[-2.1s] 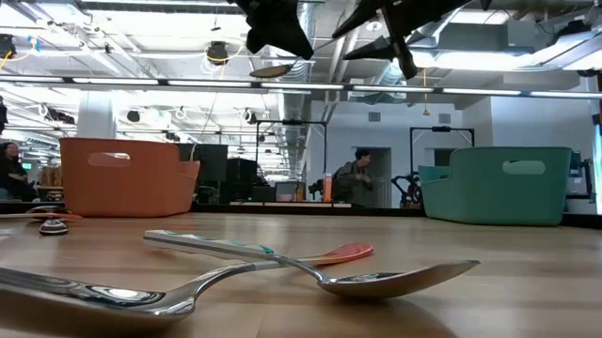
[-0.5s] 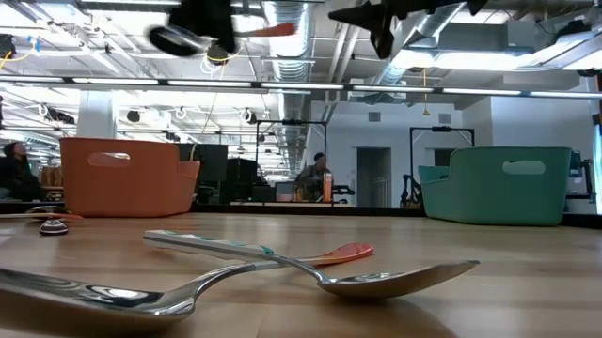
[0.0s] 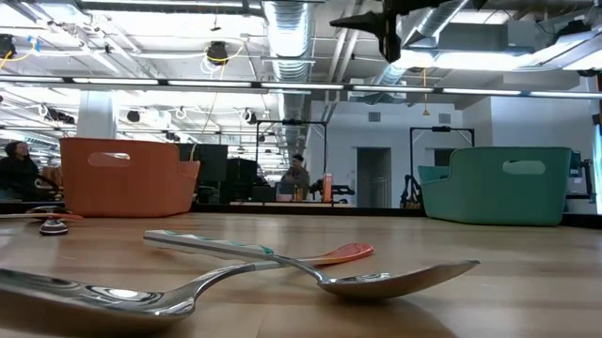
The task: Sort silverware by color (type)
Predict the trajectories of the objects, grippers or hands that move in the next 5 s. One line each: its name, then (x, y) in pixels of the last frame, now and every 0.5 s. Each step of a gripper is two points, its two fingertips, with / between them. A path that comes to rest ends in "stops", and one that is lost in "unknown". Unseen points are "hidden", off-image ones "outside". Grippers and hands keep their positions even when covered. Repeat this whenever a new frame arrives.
spoon with green-and-white handle: (314, 267) (314, 267) (314, 267) (314, 267) (322, 263) (337, 255) (340, 251) hidden hidden hidden hidden
robot's right gripper: outside/(331, 26) outside/(332, 25) (289, 30)/(312, 72) (238, 92)/(281, 137) (236, 244)/(282, 256) (291, 254)/(307, 256) (318, 244)/(320, 245) (297, 64)/(298, 66) outside outside (403, 15)/(404, 16)

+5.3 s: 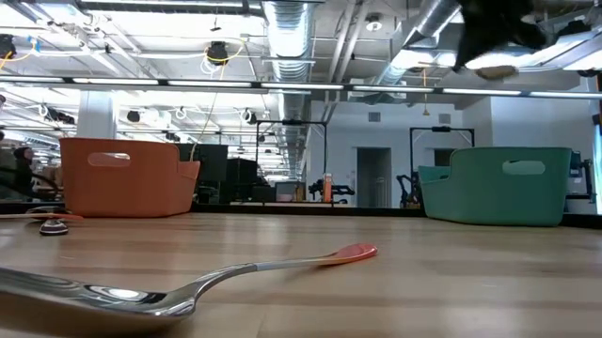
spoon with green-and-white handle: (478, 71) (499, 114) hidden hidden hidden hidden hidden hidden hidden hidden hidden
plain metal spoon: (51, 223) (51, 223) (51, 223) (51, 223) (51, 223) (51, 223) (46, 223) (183, 190) (295, 94) (294, 39) (271, 77)
robot's left gripper: outside (242, 66)/(252, 59) (236, 97)/(249, 89) (192, 151)/(214, 146) (72, 180)/(100, 184) (22, 212)/(54, 219) (57, 227)/(67, 228) (182, 196)/(183, 196) (309, 90)/(310, 89) outside (283, 74)/(283, 74)
robot's right gripper: (449, 64)/(449, 65) (480, 113)/(481, 113) (482, 154)/(490, 153) (441, 136)/(458, 141) (411, 119)/(427, 127) (410, 118)/(425, 126) (414, 119)/(428, 127) (410, 111)/(423, 121) (405, 104)/(419, 117) (348, 12)/(350, 38) (334, 21)/(337, 48)

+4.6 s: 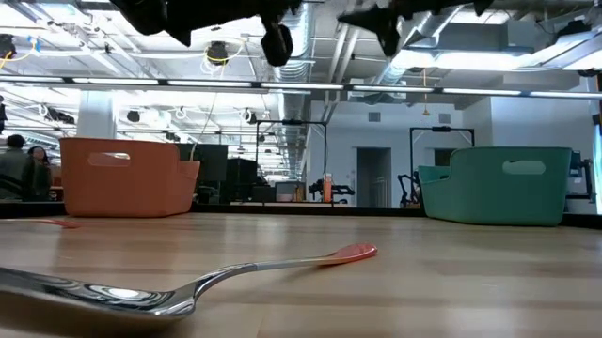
plain metal spoon: (293, 28) (249, 84) (139, 119) (121, 132) hidden hidden hidden hidden hidden hidden hidden
robot's left gripper: outside (254, 86)/(254, 86) (149, 120)/(150, 119) (142, 130)/(153, 128) (164, 102)/(175, 97) (210, 92)/(220, 84) (195, 98)/(204, 88) (174, 74)/(181, 60) (194, 34)/(198, 15) (154, 65)/(157, 46) (88, 86)/(85, 64)
robot's right gripper: outside/(341, 26) (339, 34)/(343, 60) (344, 56)/(350, 78) (347, 60)/(353, 82) (347, 60)/(353, 82) (340, 43)/(344, 66) (332, 23)/(339, 49) outside/(344, 18) outside (265, 3)/(262, 35) (274, 57)/(262, 84)

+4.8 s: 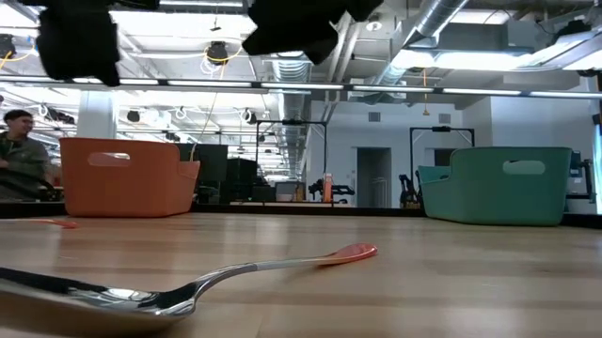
red-handled spoon: (171, 293) (171, 293) (171, 293) (171, 293) (198, 248) (230, 171) hidden hidden hidden hidden hidden
robot's left gripper: (118, 84)/(117, 64) (56, 67)/(48, 40) (64, 50)/(58, 20) (76, 48)/(73, 18) (103, 60)/(103, 35) (142, 15)/outside outside outside outside outside outside
robot's right gripper: (257, 16)/(251, 49) (288, 67)/(265, 89) (323, 194)/(279, 195) (310, 286)/(272, 271) (308, 284)/(306, 283) (272, 147)/(272, 147) (241, 31)/(241, 31) outside outside outside outside

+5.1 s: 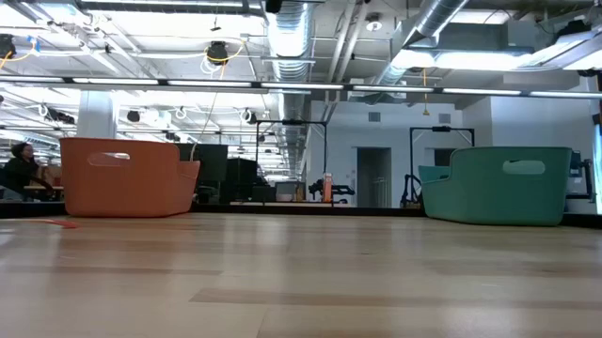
robot's left gripper: outside outside outside outside outside outside (6, 3)/outside (79, 126)/(78, 114) (41, 187)/(25, 185) (23, 222)/(7, 222) (104, 187)/(96, 185)
robot's right gripper: outside outside/(226, 7) outside/(228, 14) outside/(226, 7) outside/(229, 8) outside/(230, 16) (233, 18)/(237, 36) (244, 39)/(247, 53) (258, 67)/(261, 78) stops

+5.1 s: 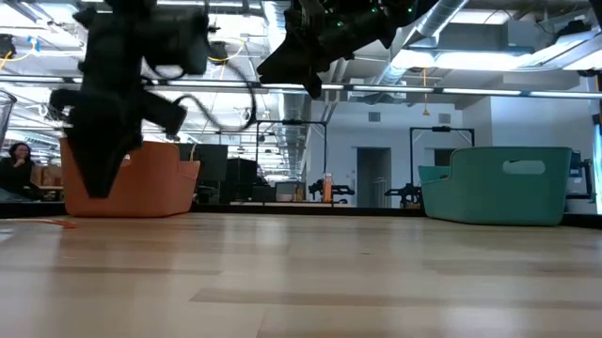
red-handled spoon: (26, 222) (16, 223) (10, 223) (21, 222) (29, 220) (29, 218) (41, 214) (132, 158) (190, 51) (150, 1) hidden
robot's left gripper: (101, 197)/(94, 197) (26, 226)/(12, 230) (30, 215)/(11, 215) (48, 224)/(32, 228) (123, 211)/(117, 215) (91, 209)/(84, 208) (67, 232)/(63, 234) (159, 173)/(159, 173) (238, 36)/(238, 35) outside outside
robot's right gripper: (259, 70)/(262, 80) (259, 68)/(261, 79) (259, 68)/(261, 79) (257, 65)/(260, 76) (257, 66)/(260, 77) (258, 66)/(260, 78) (259, 65)/(261, 78) (298, 27)/(302, 36) (297, 10)/(302, 26) (292, 5)/(301, 26) outside/(300, 22)

